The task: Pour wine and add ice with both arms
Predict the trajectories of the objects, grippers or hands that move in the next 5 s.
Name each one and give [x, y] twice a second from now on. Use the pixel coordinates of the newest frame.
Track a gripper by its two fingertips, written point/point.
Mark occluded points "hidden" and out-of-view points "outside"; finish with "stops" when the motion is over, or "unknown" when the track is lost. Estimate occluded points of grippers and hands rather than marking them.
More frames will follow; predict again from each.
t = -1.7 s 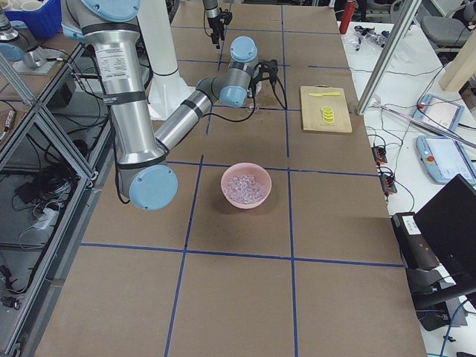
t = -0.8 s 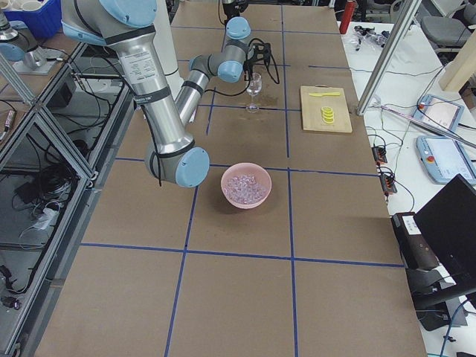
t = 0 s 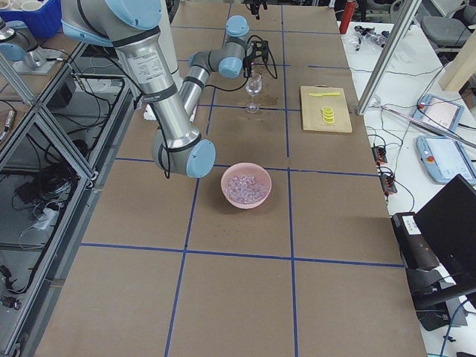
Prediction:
small clear ice cube: [248, 77] [249, 75] [250, 75] [251, 76] [252, 77] [252, 80] [253, 85] [254, 90] stops
robot's left gripper: [264, 12]/[257, 21] [270, 5]/[262, 15] [271, 4]/[263, 14] [271, 5]/[264, 14] [271, 5]/[264, 14] [272, 4]/[264, 14] outside/[268, 9] outside/[270, 3] outside/[269, 1] outside/[268, 2] outside/[266, 1]
robot's right gripper: [250, 72]/[250, 77] [250, 70]/[250, 74] [251, 69]/[251, 74] [253, 69]/[253, 73] [253, 67]/[254, 76] [254, 62]/[254, 76] [259, 58]/[258, 75] [275, 77]/[274, 94] [279, 117]/[283, 132] [278, 158]/[286, 176] [277, 198]/[284, 221]

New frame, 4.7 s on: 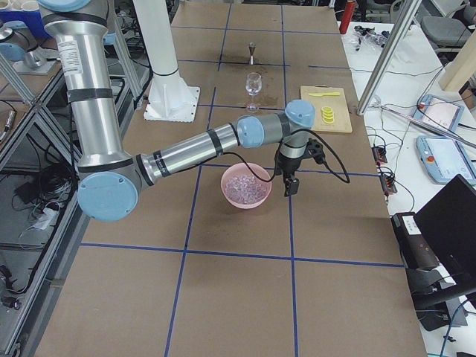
robot's left gripper: outside/[267, 1] outside/[266, 1] outside outside outside outside outside outside outside outside outside
robot's right gripper: [278, 175]/[286, 194] [277, 205]/[283, 229] [276, 222]/[283, 248] [277, 239]/[281, 267] [286, 228]/[287, 255] stops

